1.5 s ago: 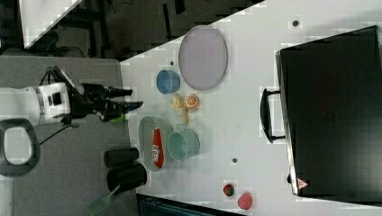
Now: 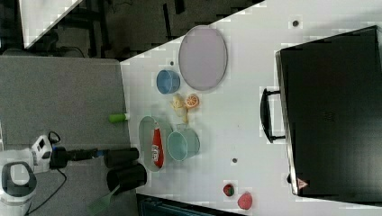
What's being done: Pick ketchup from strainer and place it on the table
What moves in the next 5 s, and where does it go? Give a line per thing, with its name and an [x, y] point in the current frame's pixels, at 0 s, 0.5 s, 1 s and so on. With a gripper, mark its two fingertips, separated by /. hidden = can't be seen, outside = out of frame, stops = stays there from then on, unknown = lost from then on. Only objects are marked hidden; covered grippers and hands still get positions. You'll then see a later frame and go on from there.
red ketchup bottle: [157, 147] [157, 147] [157, 147] [157, 147] [152, 148] [142, 149] [125, 152] [115, 144] [132, 122] [150, 100] [189, 102]
black robot gripper: [103, 152]/[107, 154] [125, 157]/[129, 158] [152, 156]/[155, 157] [158, 152]/[161, 153] [155, 152]/[157, 154] [145, 155]/[148, 157] [127, 158]/[131, 161] [117, 151]/[121, 154] [133, 127]/[138, 134] [149, 104]/[155, 114] [188, 107]/[194, 116]

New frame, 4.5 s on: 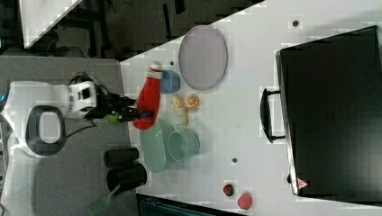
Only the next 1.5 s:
red ketchup bottle: [149, 100] [188, 101] [212, 113] [229, 122]
black robot gripper: [147, 104]/[153, 114] [187, 107]/[193, 116] [210, 119]/[215, 127] [227, 127]/[232, 135]

